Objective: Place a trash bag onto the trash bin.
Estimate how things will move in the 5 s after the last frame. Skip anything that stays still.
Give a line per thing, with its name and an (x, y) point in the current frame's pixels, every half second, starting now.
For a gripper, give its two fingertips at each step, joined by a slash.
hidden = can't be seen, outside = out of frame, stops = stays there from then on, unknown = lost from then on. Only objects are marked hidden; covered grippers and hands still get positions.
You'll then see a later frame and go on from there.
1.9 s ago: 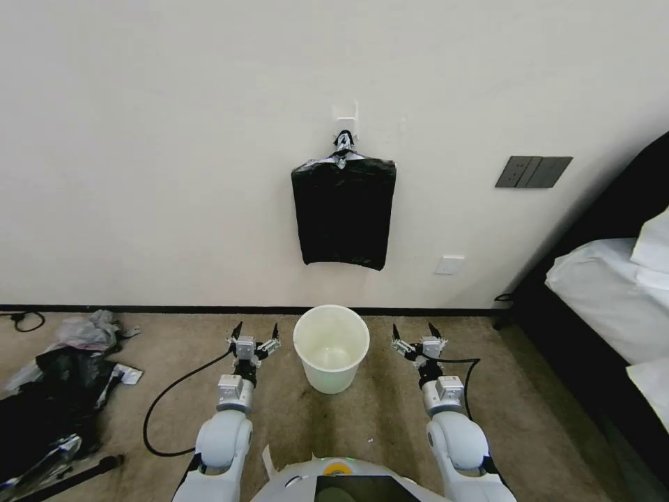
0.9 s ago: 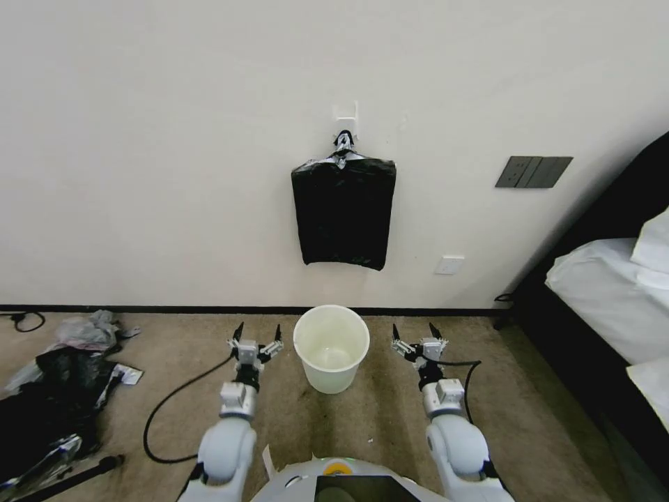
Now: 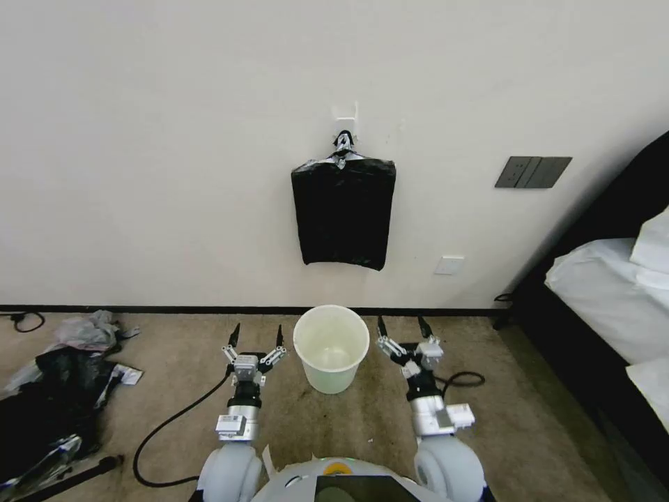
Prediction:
robot's left gripper: (240, 324)/(280, 325) (235, 328)/(275, 329) (234, 331)/(275, 331) (231, 332)/(272, 331) (228, 331)/(269, 330) stops
robot's right gripper: (419, 317)/(381, 317) (390, 263)/(368, 254) (362, 212)/(349, 193) (346, 174)/(336, 145) (342, 169)/(332, 139) (339, 161)/(333, 139) (338, 159)/(332, 140) (341, 165)/(333, 136) (335, 156)/(332, 143) (337, 151)/(337, 150) (336, 175)/(336, 175)

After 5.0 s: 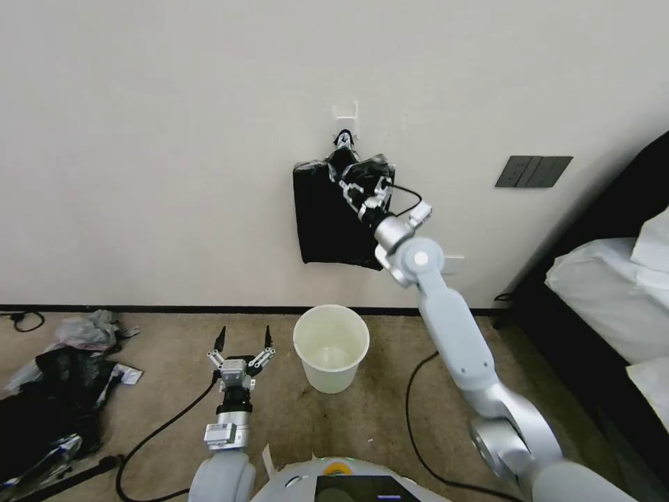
robot's left gripper: (225, 328)/(268, 326) (228, 328)/(270, 327) (229, 327)/(271, 326) (229, 326)/(271, 324) (233, 288)/(279, 292) (265, 225)/(309, 250) (310, 201)/(341, 237) (326, 210)/(348, 243) (328, 220)/(336, 233) (322, 214)/(322, 214) (321, 204)/(321, 204)
robot's right gripper: (336, 175)/(336, 175) (332, 221)/(332, 221) (324, 258)/(323, 258) (321, 285)/(321, 285) (325, 276)/(325, 276) (327, 269)/(327, 269) (330, 265)/(330, 265) (331, 263)/(331, 263) (334, 261)/(334, 261) (335, 259)/(334, 259) (378, 252)/(362, 254)

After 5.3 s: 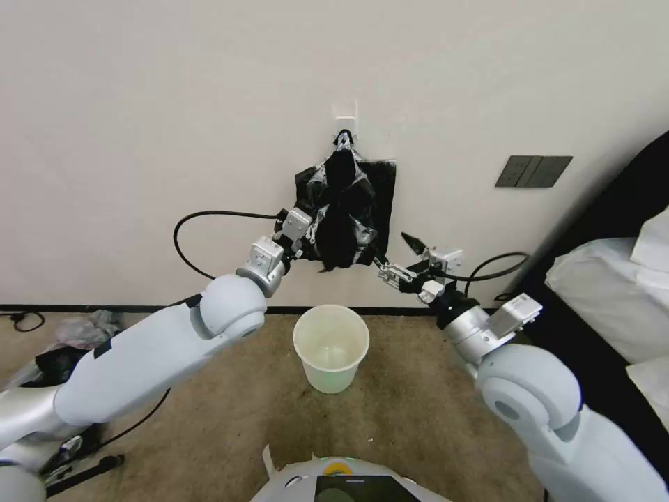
black trash bag: (338, 212) (338, 213) (337, 213) (336, 212) (336, 212) (337, 218) (341, 265) (337, 282) (330, 289) (329, 308) (328, 326)
robot's left gripper: (318, 209)/(318, 209) (319, 209)/(319, 209) (312, 209)/(312, 209) (308, 208)/(308, 208) (309, 207)/(309, 208) (301, 224)/(301, 224) (298, 246)/(298, 246) (296, 266)/(296, 266) (291, 271)/(292, 271) (296, 297)/(296, 297) (299, 324)/(299, 324)
robot's right gripper: (404, 234)/(371, 246) (382, 193)/(343, 221) (350, 201)/(321, 230) (360, 217)/(349, 228) (364, 226)/(364, 226) (365, 229)/(365, 229) (379, 243)/(379, 243) (367, 274)/(366, 274) (348, 276)/(348, 276) (363, 319)/(363, 319) (365, 343)/(365, 343)

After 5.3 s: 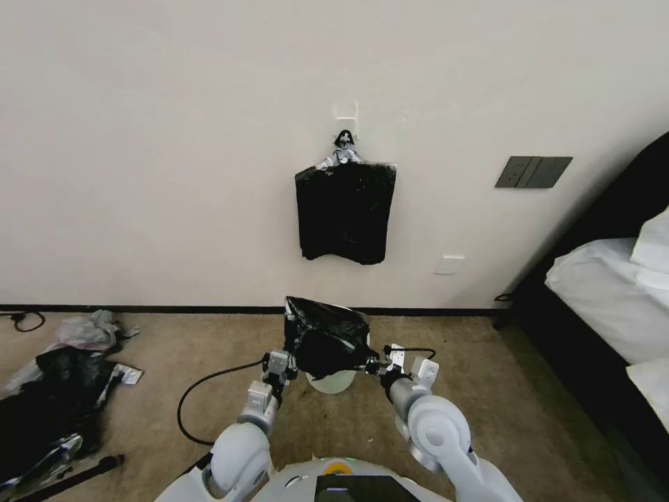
robot's left gripper: (293, 341)/(293, 341) (286, 352)/(286, 352) (286, 356)/(286, 356) (287, 346)/(287, 346) (285, 350)/(288, 351) (271, 358)/(291, 365) (260, 357)/(294, 366) (244, 349)/(281, 355) (221, 350)/(262, 349) stops
robot's right gripper: (365, 354)/(365, 354) (367, 360)/(367, 360) (368, 367)/(368, 367) (365, 365)/(365, 365) (364, 367)/(363, 367) (372, 375)/(356, 371) (381, 382)/(349, 382) (392, 355)/(358, 360) (375, 293)/(350, 300) (356, 286)/(335, 297) (352, 301)/(337, 317)

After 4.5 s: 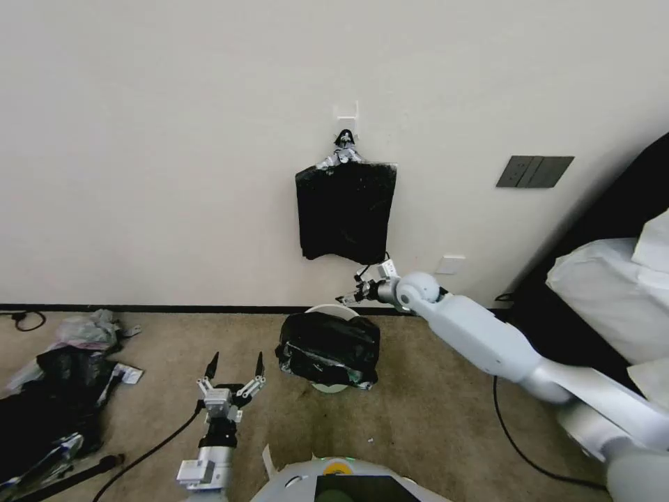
black trash bag: (328, 349) (328, 349) (322, 349) (316, 349) (314, 347) (330, 333) (346, 320) (346, 339) (340, 348) (334, 358) (337, 358)
white plastic trash bin: (331, 348) (331, 348) (329, 348) (326, 347) (327, 344) (342, 336) (358, 327) (362, 345) (355, 354) (350, 361) (354, 361)
robot's left gripper: (218, 353)/(260, 352) (218, 352)/(262, 351) (218, 352)/(261, 350) (210, 350)/(254, 346) (211, 349)/(254, 344) (213, 344)/(254, 339) (215, 338)/(256, 333) (209, 341)/(250, 336) stops
robot's right gripper: (356, 286)/(335, 297) (352, 301)/(337, 317) (342, 307)/(334, 316) (336, 313)/(335, 313) (341, 313)/(340, 313) (366, 306)/(366, 306) (391, 310)/(390, 309) (398, 334)/(397, 333) (388, 341)/(387, 341) (385, 346)/(381, 345) (410, 327)/(390, 326)

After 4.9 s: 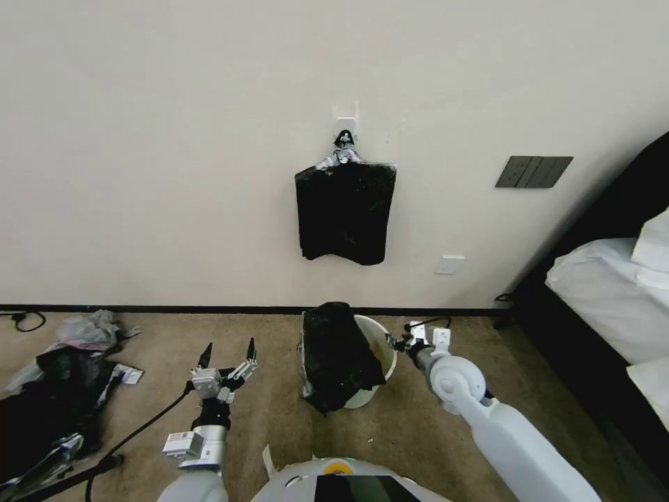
black trash bag: (338, 358) (336, 358) (336, 358) (336, 358) (338, 357) (340, 356) (340, 354) (341, 353) (346, 351) stops
robot's left gripper: (212, 344)/(252, 338) (212, 342)/(252, 337) (207, 337)/(246, 331) (213, 331)/(250, 326) (215, 329)/(252, 323) (231, 330)/(267, 327) (267, 338)/(302, 341) (292, 342)/(324, 347) (300, 344)/(331, 345) (308, 349)/(336, 348) (317, 351)/(332, 350)
robot's right gripper: (403, 335)/(387, 333) (393, 305)/(360, 315) (329, 328)/(298, 349) (311, 337)/(287, 355) (319, 347)/(311, 353) (322, 343)/(322, 343) (344, 336)/(344, 336) (353, 334)/(353, 334) (362, 334)/(362, 334) (371, 332)/(371, 332) (372, 333)/(372, 333)

